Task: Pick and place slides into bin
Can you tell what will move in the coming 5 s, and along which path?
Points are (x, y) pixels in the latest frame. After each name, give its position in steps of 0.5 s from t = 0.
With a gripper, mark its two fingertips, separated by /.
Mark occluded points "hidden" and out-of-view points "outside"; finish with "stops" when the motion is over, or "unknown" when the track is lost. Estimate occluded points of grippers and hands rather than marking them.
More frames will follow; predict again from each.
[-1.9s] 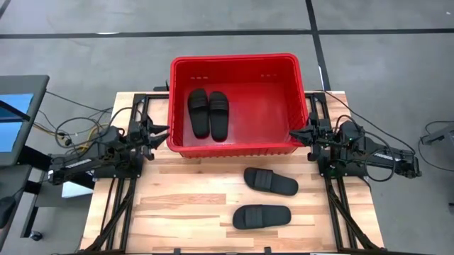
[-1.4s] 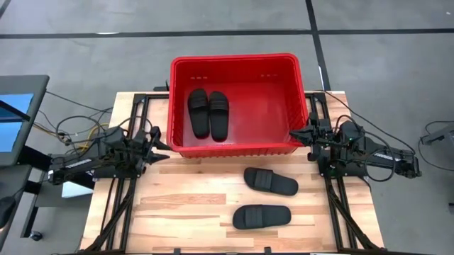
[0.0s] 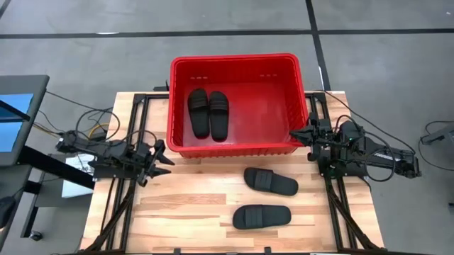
robot's right gripper: (289, 132)/(289, 132) (289, 132)/(289, 132) (289, 132)/(289, 132) (290, 131)/(290, 131) (298, 122)/(298, 122) (309, 129)/(309, 129) (301, 154)/(301, 154) (308, 173)/(308, 173) (315, 184)/(315, 184) (316, 194)/(316, 194) (309, 190)/(309, 190)

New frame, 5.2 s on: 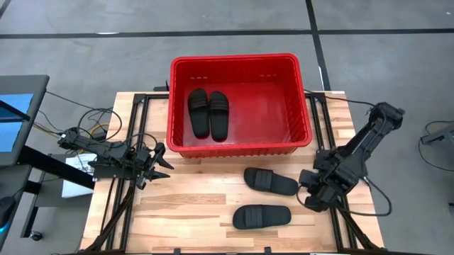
black slide sandal: (271, 181) (271, 181) (271, 181) (271, 181) (271, 180) (272, 180) (276, 184) (273, 183) (260, 151) (244, 112) (245, 87)
robot's right gripper: (307, 189)/(307, 189) (304, 193)/(304, 193) (300, 190)/(298, 188) (298, 193)/(295, 189) (294, 193)/(291, 190) (294, 193)/(294, 193) (299, 197)/(299, 197) (293, 201)/(293, 201) (276, 217)/(276, 217) (247, 146)/(247, 146) (248, 112)/(248, 112)

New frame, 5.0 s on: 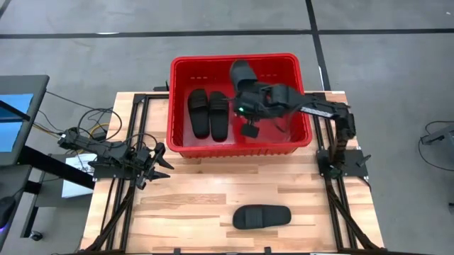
black slide sandal: (245, 87) (245, 96) (245, 103) (246, 106) (246, 108) stops
robot's right gripper: (248, 112)/(248, 112) (248, 117)/(248, 117) (248, 115)/(248, 115) (247, 121)/(247, 121) (246, 121)/(246, 121) (246, 121)/(247, 119) (245, 122)/(246, 119) (246, 111)/(246, 108) (254, 93)/(255, 89) (258, 108)/(259, 104) (267, 146)/(267, 143)

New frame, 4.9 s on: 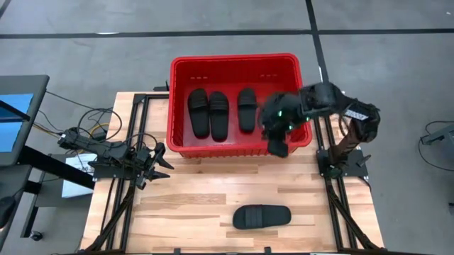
robot's right gripper: (263, 138)/(263, 135) (291, 176)/(290, 173) (301, 201)/(300, 197) (301, 206)/(299, 203) (301, 209)/(298, 207) (294, 207)/(291, 205) (294, 207)/(291, 205) (295, 215)/(292, 214) (292, 215)/(289, 215) (289, 220)/(286, 219) (285, 217)/(285, 217)

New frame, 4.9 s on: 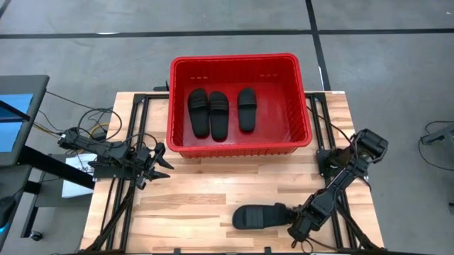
black slide sandal: (261, 217) (256, 200) (250, 172) (244, 143) (251, 112) (264, 92) (271, 95) (271, 96) (269, 98) (269, 103) (270, 107)
robot's right gripper: (285, 218)/(284, 217) (273, 223)/(273, 223) (259, 234)/(259, 234) (250, 182)/(250, 182) (257, 129)/(257, 129) (268, 105)/(268, 105) (274, 113)/(274, 113) (270, 111)/(270, 111) (268, 113)/(268, 112) (268, 114)/(268, 111) (274, 121)/(274, 119)

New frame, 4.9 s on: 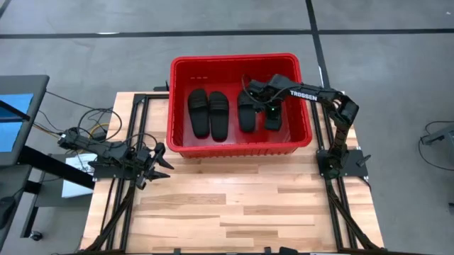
robot's right gripper: (273, 120)/(273, 118) (272, 123)/(272, 120) (265, 107)/(266, 104) (261, 84)/(262, 81) (267, 86)/(268, 82) (278, 91)/(278, 87) (277, 115)/(276, 112) (281, 143)/(280, 140) (289, 157)/(287, 154) (288, 161)/(287, 158) (295, 160)/(293, 157)

